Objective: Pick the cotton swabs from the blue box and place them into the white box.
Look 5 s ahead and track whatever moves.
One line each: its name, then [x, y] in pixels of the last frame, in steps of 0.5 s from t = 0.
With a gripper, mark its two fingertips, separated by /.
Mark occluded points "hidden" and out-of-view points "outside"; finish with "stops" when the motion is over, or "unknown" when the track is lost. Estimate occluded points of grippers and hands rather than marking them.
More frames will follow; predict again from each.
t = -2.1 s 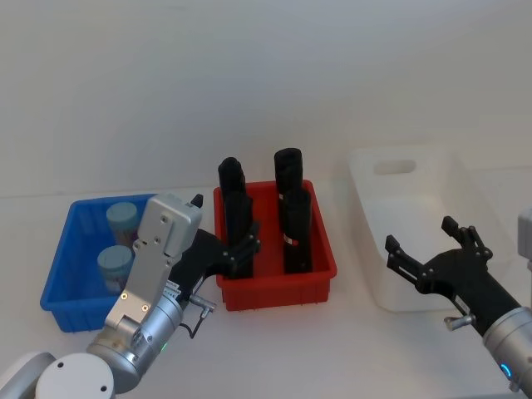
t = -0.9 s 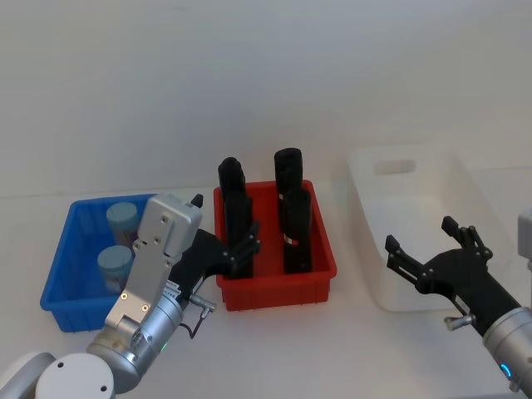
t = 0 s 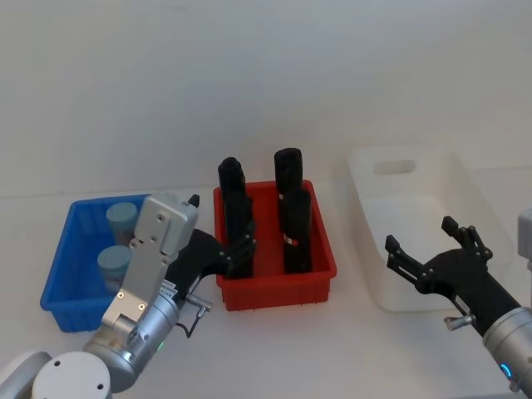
cotton swab jar with blue lid: [117, 270] [117, 270] [117, 270] [117, 270] [117, 270] [116, 269] [120, 266] [127, 257] [140, 236] [170, 225] [213, 227]
robot's left gripper: [195, 202]/[249, 227] [153, 215]/[205, 234] [110, 237]/[162, 250] [88, 250]/[138, 261] [79, 254]/[128, 263] [82, 256]/[130, 264] [102, 256]/[133, 261] [103, 241]/[134, 248] [118, 214]/[150, 225] [151, 200]/[180, 217] [200, 199]/[226, 221]

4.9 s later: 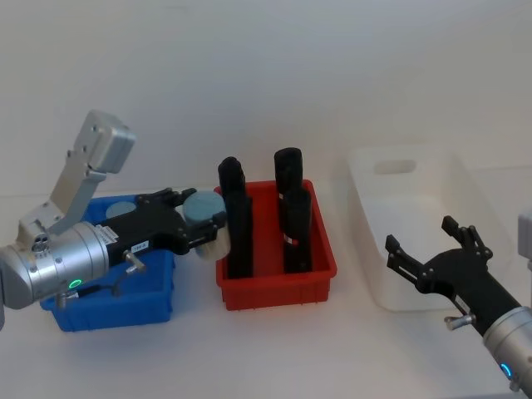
cotton swab jar with blue lid: [207, 226] [250, 236] [263, 240] [270, 242] [271, 243] [271, 241] [271, 239] [270, 237] [284, 229] [329, 214] [400, 195]
robot's left gripper: [192, 198]/[218, 219] [240, 205]/[263, 231] [257, 209]/[278, 237] [261, 210]/[282, 239] [263, 210]/[284, 239] [263, 210]/[284, 239] [263, 210]/[284, 239] [259, 206]/[287, 245] stops
robot's right gripper: [389, 241]/[443, 222] [386, 242]/[440, 222] [355, 259]/[404, 231] [314, 287]/[357, 247] [290, 289]/[331, 246] [267, 283]/[307, 239] [252, 267]/[286, 231] [249, 253]/[275, 227] [254, 247]/[281, 222] [302, 228]/[331, 207] [374, 206]/[405, 192]

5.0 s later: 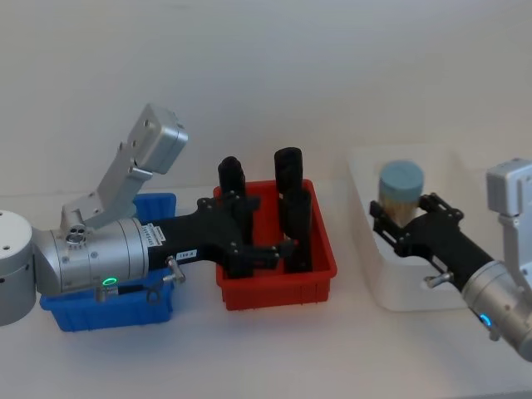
cotton swab jar with blue lid: [400, 195] [446, 194] [439, 211] [423, 264] [420, 274] stops
robot's left gripper: [257, 204]/[288, 247] [257, 204]/[288, 247] [257, 204]/[288, 247] [257, 204]/[288, 247] [257, 204]/[288, 247] [251, 202]/[287, 244] [241, 200]/[282, 238] [228, 199]/[275, 233] [212, 200]/[263, 229] [200, 202]/[254, 227] [199, 202]/[253, 227]
robot's right gripper: [374, 206]/[405, 192] [420, 201]/[453, 192] [417, 207]/[451, 198] [406, 207]/[454, 195] [407, 202]/[455, 191] [404, 212]/[453, 199] [397, 227]/[448, 211] [390, 240]/[444, 221] stops

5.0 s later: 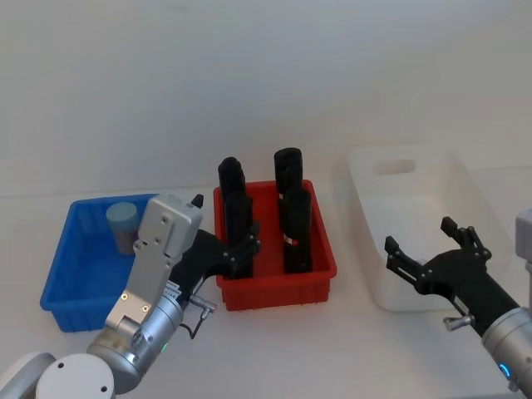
black folded umbrella: [297, 231] [297, 231] [297, 231] [297, 231] [297, 231] [297, 231] [297, 230] [296, 227] [324, 199] [358, 166] [416, 142]
robot's right gripper: [389, 242]/[442, 222] [377, 241]/[428, 221] [351, 237]/[398, 214] [329, 229]/[371, 205] [305, 229]/[344, 203] [287, 230]/[324, 203] [284, 224]/[314, 202] [285, 215]/[302, 202] [299, 188]/[315, 177] [340, 152]/[357, 143] [415, 124]/[435, 117]

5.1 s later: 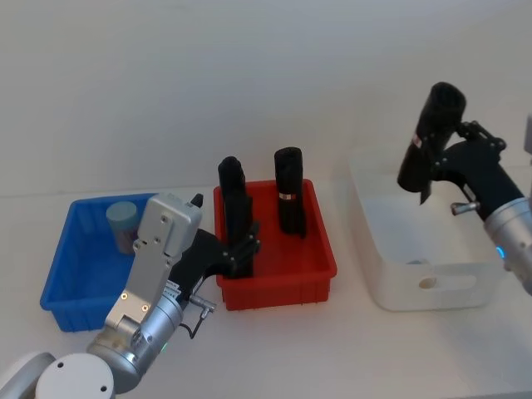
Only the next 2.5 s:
black folded umbrella: [431, 138] [460, 151] [461, 194] [452, 233] [441, 233] [438, 232]
robot's right gripper: [425, 123]/[446, 117] [460, 134]/[481, 129] [454, 151]/[484, 143] [442, 160]/[495, 147] stops

